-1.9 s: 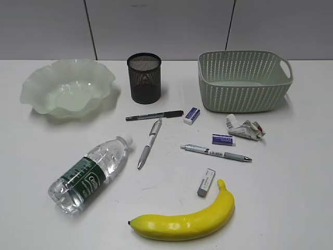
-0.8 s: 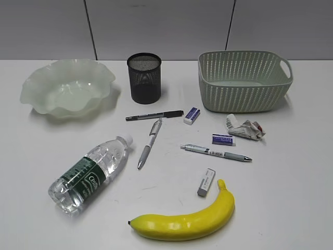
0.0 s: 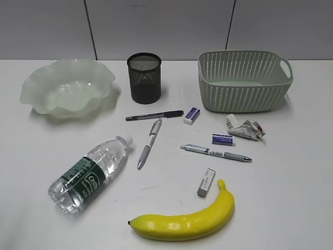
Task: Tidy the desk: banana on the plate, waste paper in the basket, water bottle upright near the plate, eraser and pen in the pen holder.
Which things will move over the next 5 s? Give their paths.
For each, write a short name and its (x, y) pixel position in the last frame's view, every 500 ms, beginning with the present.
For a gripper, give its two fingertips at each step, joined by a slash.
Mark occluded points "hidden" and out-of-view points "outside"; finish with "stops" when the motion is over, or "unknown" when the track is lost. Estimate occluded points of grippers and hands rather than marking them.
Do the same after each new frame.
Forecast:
yellow banana: (189, 221) (189, 221) (189, 221) (189, 221) (186, 216) (193, 194) (174, 125) (103, 48) (69, 51) (77, 88) (76, 91)
grey and white eraser: (206, 182) (206, 182) (206, 182) (206, 182) (205, 183) (203, 184) hidden (191, 174) stops
robot's left gripper: outside outside (103, 125)/(115, 139) (163, 174)/(173, 202) (174, 210)/(183, 240) (174, 214)/(179, 232) (195, 121)/(202, 138) (79, 45)/(91, 53) (67, 69)/(78, 76) (63, 75)/(78, 84) (31, 38)/(51, 46)

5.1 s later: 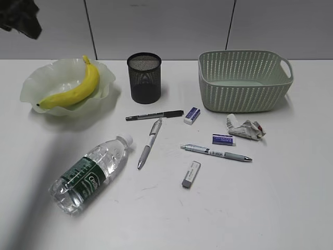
crumpled paper: (245, 129) (245, 129) (245, 129) (245, 129) (245, 129) (245, 129) (247, 129) (250, 134) (245, 94) (237, 44) hidden
robot's left gripper: (14, 28)/(36, 35) outside outside stops
robot's right gripper: outside outside outside outside outside (251, 112)/(267, 100) (240, 134)/(254, 124) (255, 132)/(256, 132) (266, 83)/(267, 83) (247, 47)/(248, 47) (249, 64)/(270, 56)

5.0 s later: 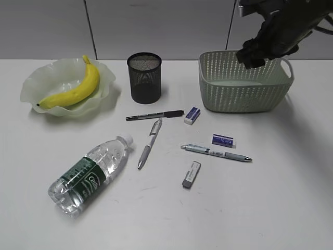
water bottle with green label: (89, 174) (89, 174) (89, 174) (89, 174) (89, 174) (89, 174) (89, 174) (82, 172) (79, 153) (77, 131) (56, 124)
robot's left gripper: outside outside outside outside outside (1, 127)/(19, 132) (86, 134)/(106, 146) (91, 147)/(112, 160) (89, 158)/(107, 168) (83, 106)/(104, 114) (52, 103)/(77, 110)
robot's right gripper: (249, 64)/(270, 56) (293, 57)/(321, 50) outside outside stops

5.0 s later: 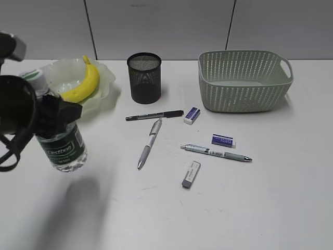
water bottle with green label: (56, 124) (66, 141) stops
robot's left gripper: (52, 103)/(77, 110) (61, 124)/(84, 131) (63, 122)/(86, 129) (56, 121)/(87, 129) (46, 102)/(81, 108) (10, 93)/(42, 101) outside outside stops
robot's right gripper: outside outside outside outside outside outside outside outside outside outside (271, 134)/(284, 118)

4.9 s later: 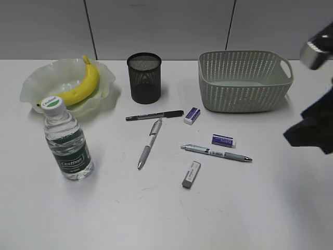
light blue pen with grey grip: (216, 153) (216, 153) (216, 153) (216, 153) (216, 153) (212, 146) (192, 113) (174, 78) (164, 39) (152, 24) (147, 31)
robot's right gripper: (298, 139)/(313, 121) (231, 140)/(238, 127) (219, 144)/(223, 133) (210, 157)/(213, 146) (211, 157)/(214, 146) (212, 158)/(214, 150) (203, 147)/(204, 143) (166, 71)/(168, 68) (156, 14)/(161, 13) (146, 14)/(150, 14) (143, 35)/(147, 35)

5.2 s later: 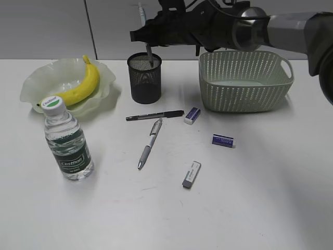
light blue pen with grey grip: (146, 35) (144, 77) (139, 74) stops
robot's left gripper: outside outside outside outside outside outside outside outside (69, 27)/(88, 38) (129, 60)/(140, 72) (143, 91)/(149, 107)
robot's right gripper: (142, 35)/(147, 34) (134, 38)/(148, 36) (135, 11)/(148, 7) (195, 39)/(211, 34) (281, 56)/(301, 48) outside outside stops

